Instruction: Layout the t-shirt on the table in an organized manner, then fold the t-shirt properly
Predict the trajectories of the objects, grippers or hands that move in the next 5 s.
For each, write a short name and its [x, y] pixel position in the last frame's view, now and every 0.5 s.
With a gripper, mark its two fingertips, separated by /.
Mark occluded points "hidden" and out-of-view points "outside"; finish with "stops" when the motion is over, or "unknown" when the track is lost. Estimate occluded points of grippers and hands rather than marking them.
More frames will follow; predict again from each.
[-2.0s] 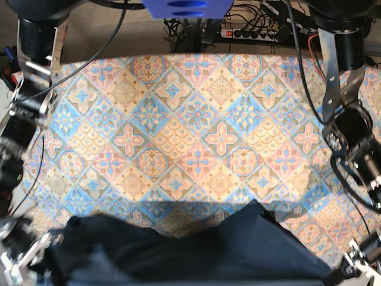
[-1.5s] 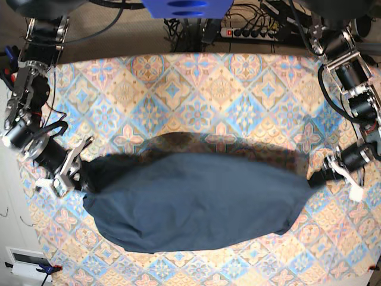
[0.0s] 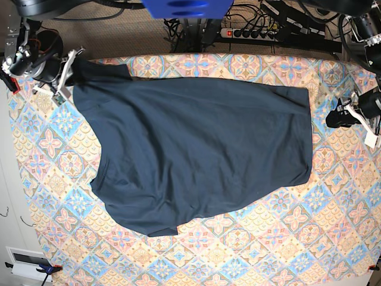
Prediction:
dark blue t-shirt: [193, 144] [193, 144] [193, 144] [193, 144] [194, 147] [191, 152] [190, 151] [196, 156] [199, 166] [196, 173] [193, 179]
robot's left gripper: [338, 117]/[328, 117] [330, 152]/[320, 157] [290, 176]/[278, 180] [311, 177]/[300, 183] [292, 176]/[291, 176] [334, 196]/[334, 196] [354, 184]/[343, 196] [324, 127]/[316, 129] [293, 140]/[284, 141] [307, 157]/[297, 159] [315, 154]/[298, 161]
robot's right gripper: [81, 74]/[81, 74] [75, 74]/[75, 74] [75, 74]/[75, 74] [75, 83]/[75, 83] [75, 83]/[74, 83] [76, 83]/[75, 84] [75, 81]/[74, 81] [77, 119]/[77, 119] [81, 218]/[80, 218] [79, 219]/[79, 219] [76, 227]/[76, 227]

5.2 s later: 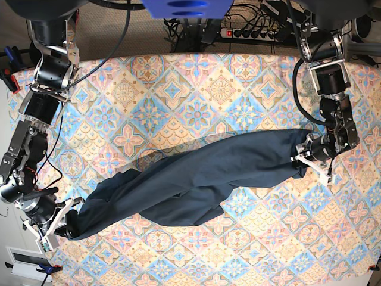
dark blue t-shirt: [192, 182] [193, 203] [194, 211] [195, 211] [196, 211] [196, 211] [192, 211] [215, 184] [220, 155] [220, 147] [223, 144]
robot's left gripper: [302, 155]/[293, 158] [339, 256]/[338, 257] [306, 220]/[296, 225] [293, 181]/[282, 185] [283, 172]/[273, 177] [261, 180]/[256, 182] [288, 206]/[287, 206] [342, 156]/[341, 156] [331, 93]/[330, 93] [328, 76]/[327, 76] [343, 77]/[341, 79]
robot's right gripper: [76, 228]/[75, 228] [80, 215]/[79, 216] [79, 217]/[78, 217] [82, 212]/[82, 213] [81, 215]/[80, 216] [81, 220]/[80, 221] [74, 209]/[74, 209] [86, 163]/[85, 163] [90, 90]/[90, 91] [93, 62]/[93, 62] [98, 69]/[90, 77]

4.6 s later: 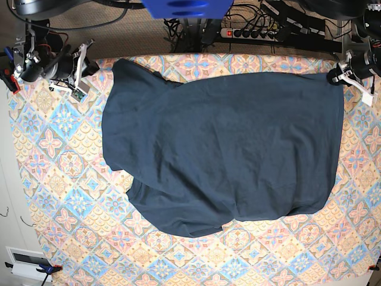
dark blue t-shirt: [220, 146] [223, 144] [223, 144] [223, 144] [223, 144] [223, 144] [223, 144] [223, 144] [223, 144] [199, 142] [190, 142]
robot's left gripper: [328, 76]/[328, 76] [344, 80]/[340, 82] [359, 86]/[350, 90] [355, 93]/[347, 98] [352, 94]/[344, 99] [352, 94]/[344, 99] [351, 93]/[344, 99] [351, 93]/[344, 98] [351, 94]/[344, 99] [352, 99]/[345, 104] [345, 93]/[338, 99]
robot's right gripper: [94, 63]/[93, 63] [98, 72]/[90, 80] [108, 113]/[99, 122] [103, 144]/[93, 149] [108, 148]/[99, 151] [109, 157]/[100, 159] [126, 162]/[117, 164] [127, 158]/[118, 160] [126, 153]/[125, 153] [82, 162]/[82, 162] [69, 160]/[62, 160]

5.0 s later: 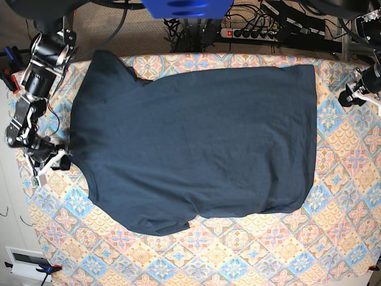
robot's left gripper: [345, 93]/[338, 99] [327, 79]/[320, 83] [306, 74]/[299, 79] [288, 77]/[287, 77] [289, 85]/[289, 85] [290, 84]/[289, 85] [308, 94]/[307, 94] [312, 99]/[311, 99] [320, 63]/[312, 66] [306, 72]/[293, 77] [291, 66]/[291, 66]
robot's right gripper: [69, 160]/[62, 160] [56, 130]/[46, 132] [61, 95]/[50, 98] [66, 85]/[56, 88] [76, 70]/[66, 74] [91, 68]/[82, 73] [92, 71]/[92, 71] [80, 84]/[80, 84] stops

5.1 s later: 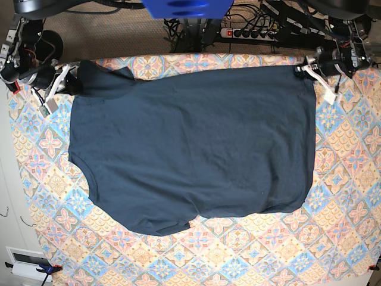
dark blue t-shirt: [190, 142] [190, 142] [190, 142] [191, 142] [196, 141] stops
robot's left gripper: [295, 68]/[295, 69] [324, 67]/[315, 69] [310, 67]/[294, 70] [289, 61]/[288, 61] [305, 65]/[305, 65] [317, 93]/[317, 93] [310, 103]/[309, 103] [313, 100]/[312, 100] stops
robot's right gripper: [81, 84]/[80, 84] [81, 84]/[80, 84] [81, 84]/[80, 84] [81, 86]/[80, 86] [83, 81]/[83, 81] [92, 85]/[91, 85] [96, 82]/[88, 88] [96, 62]/[87, 67] [104, 56]/[96, 59] [108, 59]/[101, 62] [110, 64]/[103, 66]

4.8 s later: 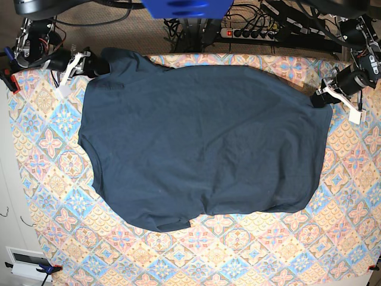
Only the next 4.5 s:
dark blue t-shirt: [197, 139] [197, 139] [197, 139] [197, 139] [197, 139] [198, 143] [200, 150] [204, 162] [205, 163] [206, 164]
robot's left gripper: [313, 99]/[312, 99] [313, 99]/[312, 99] [313, 99]/[312, 99] [313, 99]/[312, 99] [313, 99]/[313, 99] [313, 100]/[312, 100] [316, 105]/[315, 106] [315, 115]/[315, 115] [315, 121]/[315, 121] [319, 121]/[319, 122]
robot's right gripper: [110, 63]/[103, 66] [111, 62]/[105, 63] [108, 70]/[102, 71] [112, 72]/[106, 73] [120, 65]/[113, 67] [113, 69]/[113, 69] [103, 107]/[102, 107] [105, 143]/[105, 143] [108, 151]/[108, 151] [117, 153]/[116, 153]

